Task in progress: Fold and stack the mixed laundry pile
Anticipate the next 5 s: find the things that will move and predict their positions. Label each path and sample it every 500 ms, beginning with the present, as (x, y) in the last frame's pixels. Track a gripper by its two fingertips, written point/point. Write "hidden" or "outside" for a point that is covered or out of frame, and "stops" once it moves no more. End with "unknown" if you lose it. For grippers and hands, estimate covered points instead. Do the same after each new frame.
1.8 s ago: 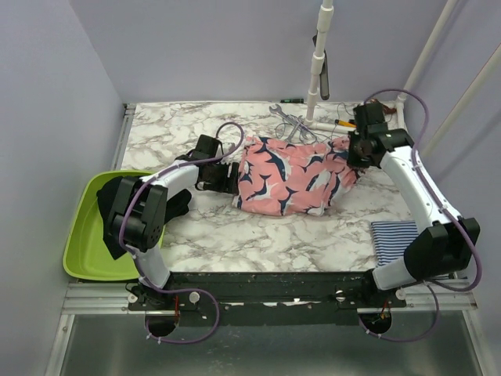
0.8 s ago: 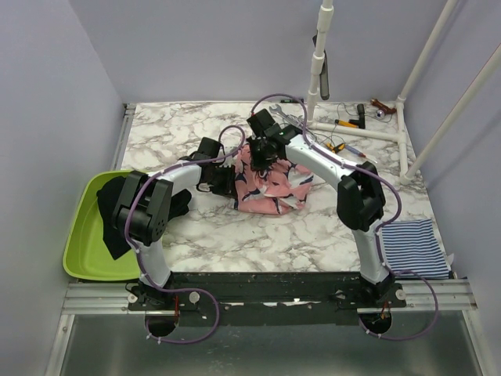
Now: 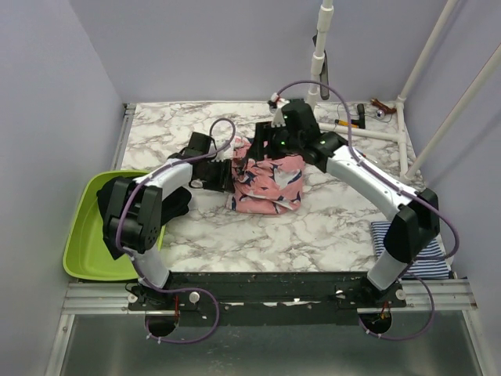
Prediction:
pink patterned shorts: (267, 179) (265, 178) (255, 188) (248, 195) (248, 196) (244, 198) (242, 202) (242, 202) (244, 203) (251, 203) (284, 205)
robot's left gripper: (225, 190)/(235, 191) (231, 152)/(252, 157) (253, 166)/(261, 169) (245, 176)/(248, 178) (241, 170)/(244, 172) (238, 173)/(243, 178) (225, 138)/(239, 154) (217, 199)/(224, 207) (210, 203)/(217, 210) (201, 188)/(213, 198) (200, 173)/(219, 190)
robot's right gripper: (249, 154)/(264, 152) (286, 179)/(300, 180) (263, 199)/(277, 199) (257, 221)/(272, 219) (285, 183)/(297, 184) (285, 216)/(294, 216) (280, 188)/(302, 186) (261, 193)/(283, 188) (265, 190)/(283, 186) (274, 194)/(274, 194) (312, 192)/(312, 192)

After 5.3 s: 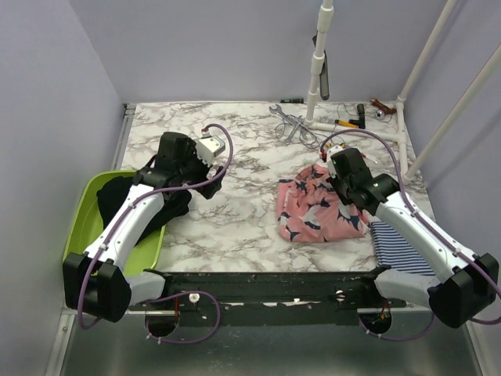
pink patterned shorts: (320, 208) (373, 230) (399, 230) (405, 233) (408, 235) (408, 239) (409, 242) stops
black t-shirt: (136, 210) (136, 210) (136, 210) (136, 210) (136, 210) (136, 210) (136, 210) (137, 209) (138, 203) (160, 162) (211, 164)
robot's left gripper: (201, 168)/(221, 186) (202, 169)/(221, 188) (201, 169)/(221, 188) (202, 169)/(221, 188) (202, 170)/(221, 188) (203, 170)/(221, 189) (183, 171)/(204, 188) (145, 178)/(170, 192) (153, 194)/(154, 194) (146, 132)/(147, 133) (223, 147)/(224, 149)
robot's right gripper: (346, 192)/(346, 192) (394, 212)/(394, 212) (420, 205)/(420, 205) (431, 210)/(431, 210) (424, 215)/(435, 198) (417, 197)/(438, 176) (325, 164)/(353, 155) (296, 195)/(318, 185) (297, 198)/(319, 187) (296, 194)/(318, 185) (301, 188)/(324, 182)

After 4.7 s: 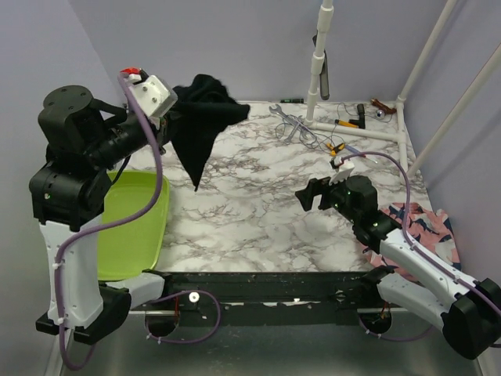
black t-shirt: (200, 121) (218, 193) (232, 251) (232, 251) (232, 251) (232, 251) (235, 244) (242, 229) (245, 216) (237, 206) (240, 193)
robot's left gripper: (187, 110)/(188, 111) (219, 165)/(229, 185) (212, 181)/(223, 203) (254, 209)/(255, 232) (256, 216)/(256, 221) (254, 216)/(254, 228) (270, 181)/(270, 181) (230, 129)/(231, 130) (192, 182)/(193, 183) (173, 169)/(174, 169) (164, 156)/(164, 156)
robot's right gripper: (297, 192)/(319, 184) (300, 190)/(323, 181) (268, 231)/(281, 218) (273, 242)/(288, 232) (274, 242)/(290, 232) (275, 241)/(290, 231) (280, 231)/(298, 222) (295, 209)/(317, 202) (277, 233)/(295, 224) (283, 225)/(283, 225) (318, 165)/(318, 165)

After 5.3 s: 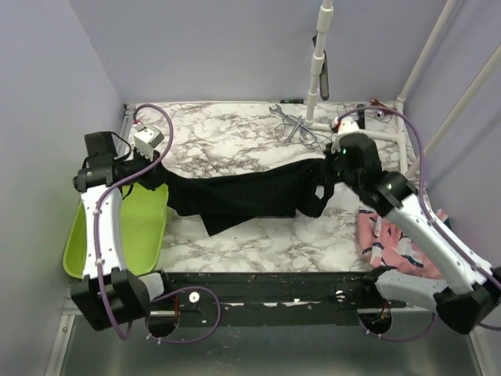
black t-shirt: (245, 193) (253, 188) (251, 188) (247, 188) (245, 187) (246, 163) (247, 155) (252, 185) (241, 206) (241, 211) (241, 213)
robot's left gripper: (174, 174)/(174, 174) (174, 174)/(188, 182) (182, 208)/(190, 226) (185, 207)/(190, 222) (188, 214)/(188, 214) (162, 127)/(162, 128) (129, 124)/(130, 124) (104, 143)/(104, 143) (164, 134)/(164, 134) (171, 139)/(172, 139) (170, 136)/(173, 138)
robot's right gripper: (323, 165)/(323, 165) (293, 152)/(310, 148) (297, 181)/(314, 178) (284, 216)/(301, 213) (294, 204)/(294, 204) (320, 119)/(320, 119) (358, 109)/(359, 109) (365, 109)/(365, 109) (298, 134)/(298, 134) (288, 135)/(292, 132) (274, 142)/(285, 138)

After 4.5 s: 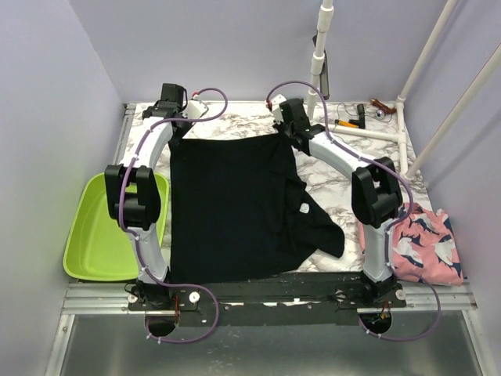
black t-shirt: (241, 211) (241, 213) (240, 214) (240, 214) (241, 213) (247, 210) (251, 208) (252, 207) (254, 207) (254, 189) (254, 189)
robot's left gripper: (171, 139)/(172, 139) (170, 136)/(172, 138) (165, 146)/(179, 157) (177, 202)/(188, 214) (178, 199)/(189, 210) (178, 198)/(189, 210) (178, 197)/(189, 209) (180, 209)/(188, 228) (178, 228)/(185, 248) (176, 199)/(185, 217) (178, 216)/(182, 235)
robot's right gripper: (288, 135)/(292, 133) (274, 142)/(285, 138) (271, 160)/(280, 159) (275, 165)/(285, 164) (291, 157)/(291, 157) (329, 131)/(329, 131) (326, 123)/(342, 117) (318, 186)/(338, 184) (309, 220)/(328, 221) (304, 185)/(323, 186) (323, 190)/(344, 195)

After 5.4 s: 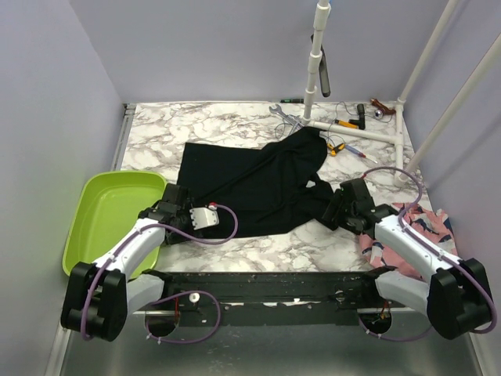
black t-shirt: (254, 189) (253, 187) (266, 174) (271, 164) (251, 112) (287, 157) (264, 195) (267, 193) (268, 190) (269, 187) (270, 184)
green plastic tub: (115, 226) (115, 226) (117, 225) (117, 225) (117, 225) (117, 225) (118, 225) (120, 224) (122, 226) (125, 227) (126, 229)
robot's left gripper: (175, 214)/(180, 235) (180, 222)/(180, 223) (145, 172)/(145, 172) (148, 153)/(148, 154) (116, 59)/(117, 59) (153, 163)/(154, 164) (164, 226)/(164, 227) (167, 210)/(167, 210) (168, 204)/(169, 205) (177, 199)/(178, 200) (181, 200)/(181, 201)
robot's right gripper: (325, 216)/(344, 225) (330, 215)/(330, 215) (354, 153)/(354, 153) (348, 134)/(348, 134) (373, 53)/(373, 53) (360, 156)/(360, 156) (339, 227)/(339, 227) (335, 206)/(335, 206) (336, 194)/(336, 194) (339, 190)/(339, 190) (344, 191)/(344, 191)

